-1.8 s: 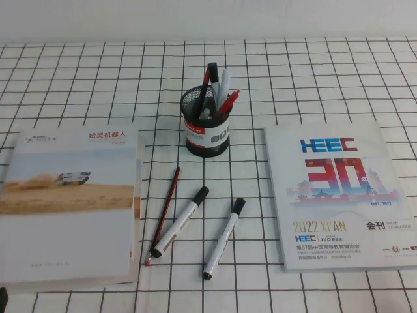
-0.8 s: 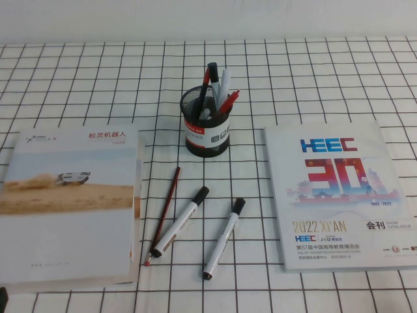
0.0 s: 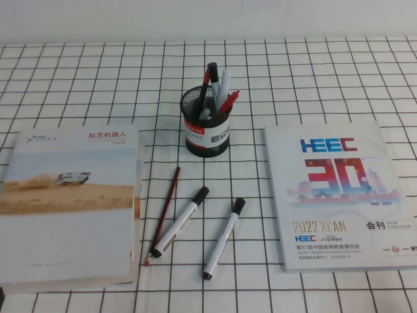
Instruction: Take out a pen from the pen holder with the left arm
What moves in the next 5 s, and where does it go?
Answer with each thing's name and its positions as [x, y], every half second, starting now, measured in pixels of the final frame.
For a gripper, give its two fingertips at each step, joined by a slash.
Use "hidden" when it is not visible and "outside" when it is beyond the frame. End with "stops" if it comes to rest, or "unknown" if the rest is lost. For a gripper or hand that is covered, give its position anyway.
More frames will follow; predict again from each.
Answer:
black robot gripper: [0, 289]/[3, 292] outside outside outside outside outside [165, 122]/[175, 127] [171, 113]/[192, 121] [179, 103]/[209, 114] [191, 96]/[219, 106] [195, 95]/[222, 104]

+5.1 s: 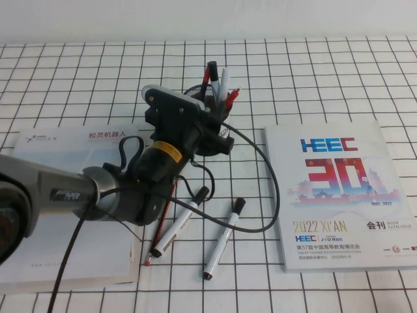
silver-grey pen: hidden hidden hidden hidden [155, 149] [180, 225] [195, 239] [200, 226] [200, 220] stops
black robot gripper: [196, 95]/[222, 104] [203, 98]/[209, 100] [199, 88]/[206, 91] [175, 92]/[183, 94] [152, 112]/[161, 114] [190, 193]/[199, 196] [207, 208]/[217, 213] [214, 198]/[222, 202] [213, 191]/[231, 199] [197, 170]/[219, 179] [149, 173]/[164, 180]

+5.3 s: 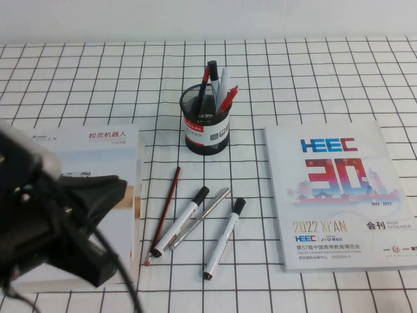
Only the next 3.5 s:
black robot gripper: [117, 178]/[124, 185] [82, 188]/[91, 194] [47, 198]/[57, 203] [5, 270]/[17, 274] outside outside outside outside

